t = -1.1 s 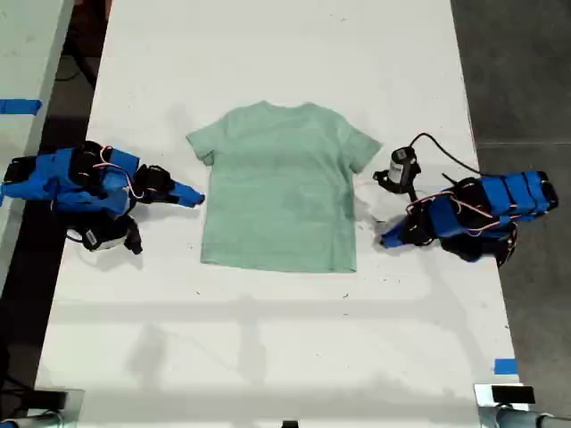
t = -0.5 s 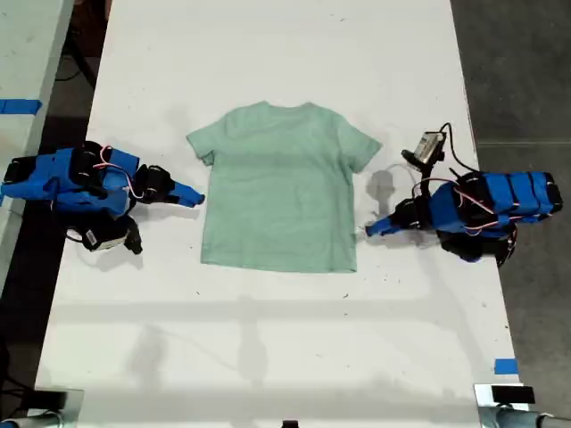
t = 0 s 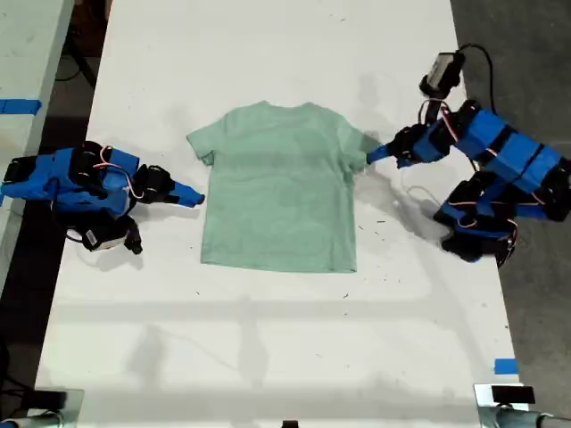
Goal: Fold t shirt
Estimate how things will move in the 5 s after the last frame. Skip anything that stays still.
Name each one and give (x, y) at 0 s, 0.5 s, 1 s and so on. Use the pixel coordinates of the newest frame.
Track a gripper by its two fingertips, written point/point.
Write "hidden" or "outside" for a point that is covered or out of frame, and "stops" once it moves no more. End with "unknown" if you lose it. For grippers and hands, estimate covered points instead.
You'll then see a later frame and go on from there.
robot's right gripper: (398, 163)/(377, 157) (386, 154)/(366, 147) (386, 144)/(383, 143) (355, 121)/(353, 121) (297, 148)/(290, 148) (312, 145)/(293, 145) (388, 171)/(375, 168) (389, 205)/(388, 205) stops

